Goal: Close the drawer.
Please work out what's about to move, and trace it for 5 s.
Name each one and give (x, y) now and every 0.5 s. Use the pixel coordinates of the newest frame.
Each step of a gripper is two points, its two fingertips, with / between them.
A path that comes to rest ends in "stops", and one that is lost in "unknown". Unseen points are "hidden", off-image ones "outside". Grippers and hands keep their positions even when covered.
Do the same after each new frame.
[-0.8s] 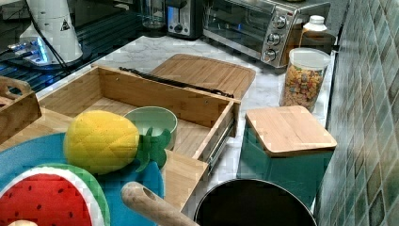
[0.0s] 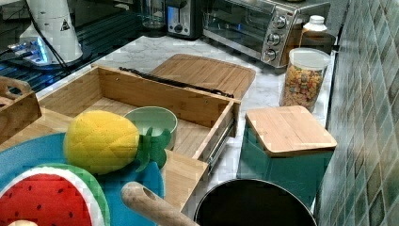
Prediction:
wooden drawer with black handle: (140, 115) (140, 115) (140, 115) (140, 115) (140, 115) (139, 116) (137, 117) (136, 119) (126, 128) (105, 145) (86, 164)
light green bowl: (150, 129) (150, 129) (150, 129) (150, 129) (150, 129) (150, 129) (149, 130) (147, 132) (137, 142) hidden hidden
robot gripper: outside outside outside (198, 44)/(201, 45) (195, 56)/(199, 58) (190, 71)/(194, 72) (180, 79)/(184, 81) (169, 88)/(173, 89) (161, 98)/(166, 99) (148, 116)/(153, 117) (134, 133)/(139, 134)

